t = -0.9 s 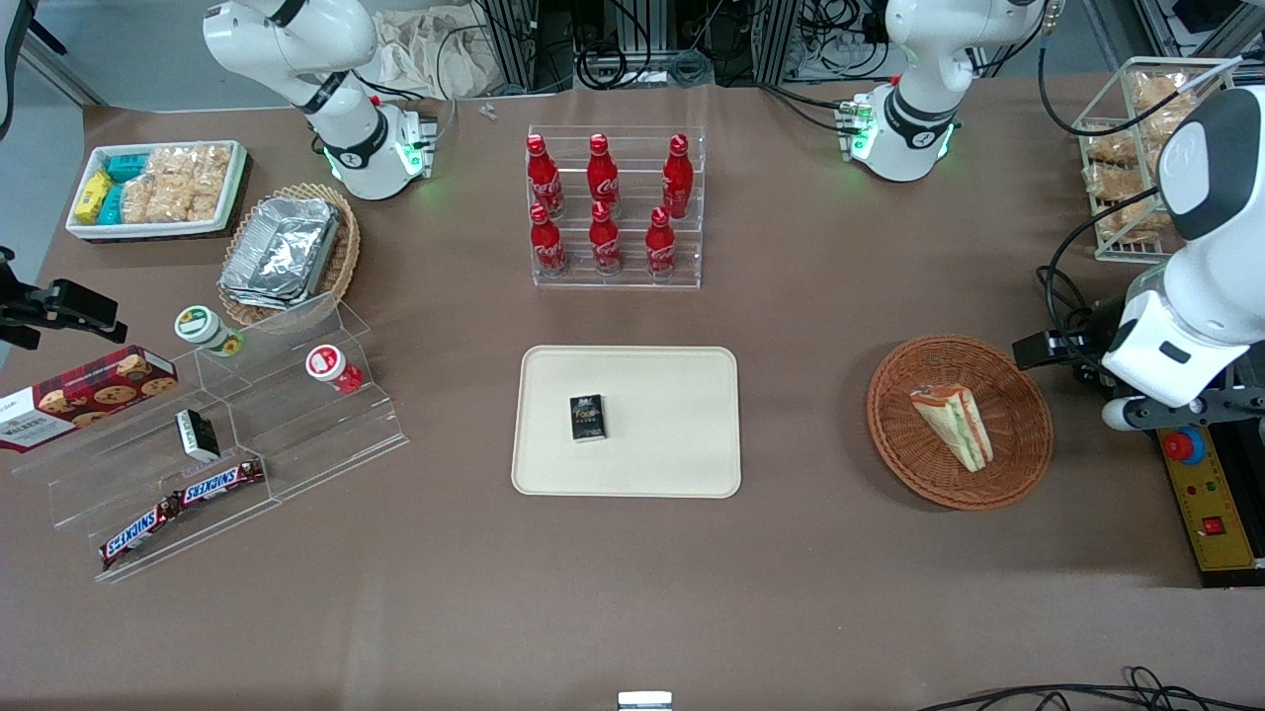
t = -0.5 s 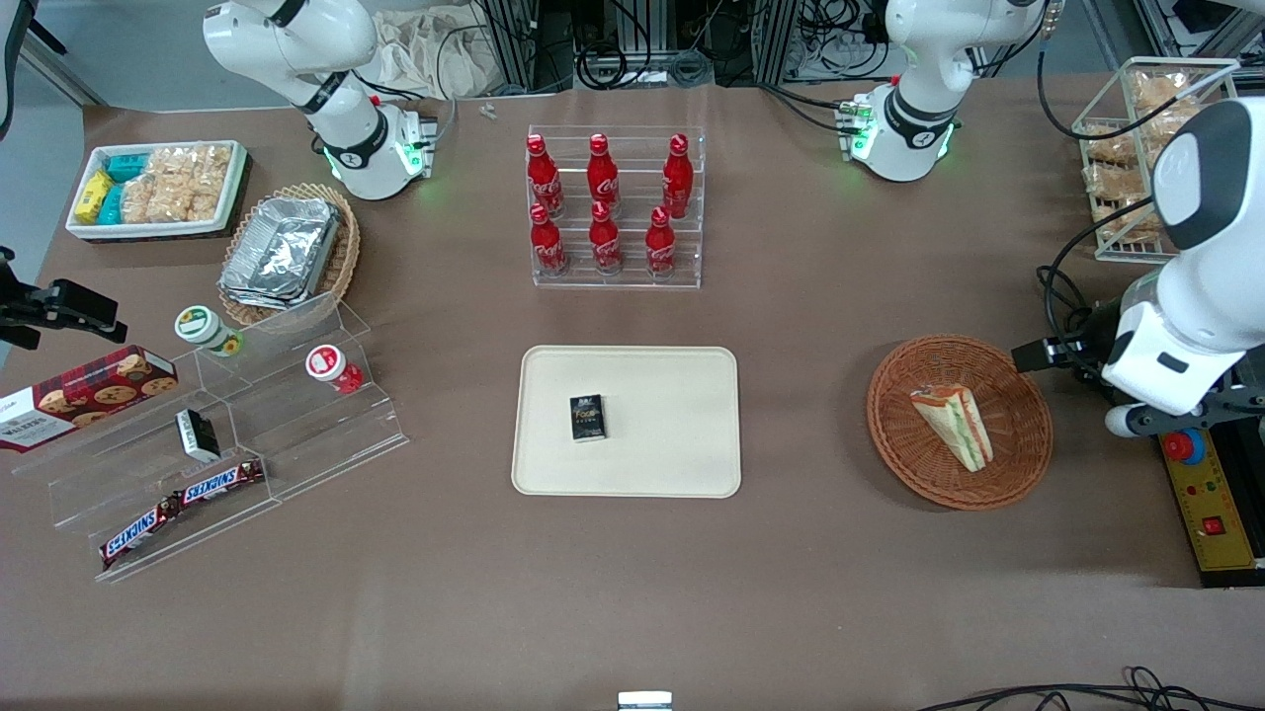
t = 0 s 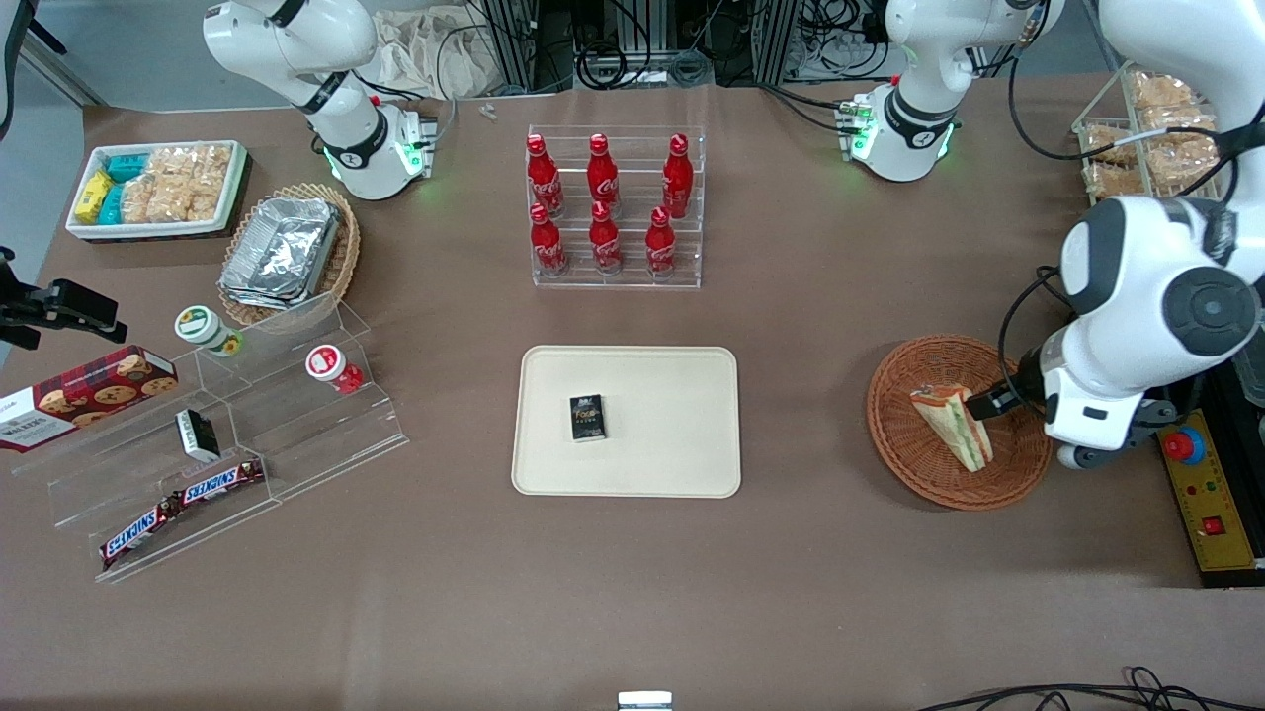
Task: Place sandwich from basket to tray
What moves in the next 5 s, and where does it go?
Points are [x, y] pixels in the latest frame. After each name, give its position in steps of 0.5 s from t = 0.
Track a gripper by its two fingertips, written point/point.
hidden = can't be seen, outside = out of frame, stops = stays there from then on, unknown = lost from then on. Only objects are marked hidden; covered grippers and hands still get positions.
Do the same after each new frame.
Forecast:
wrapped triangular sandwich: [955, 425] [955, 425] [955, 425] [965, 420] [990, 410] [961, 408] [864, 416] [767, 424] [710, 433] stops
gripper: [982, 416]/[1036, 384] [965, 426]/[1009, 392] [952, 431]/[993, 397] [938, 421]/[974, 391] [964, 417]/[979, 406] [975, 387]/[987, 382] [824, 375]/[837, 374] [728, 392]/[739, 393] [705, 414]/[716, 413] [709, 429]/[719, 428] [692, 427]/[721, 426]

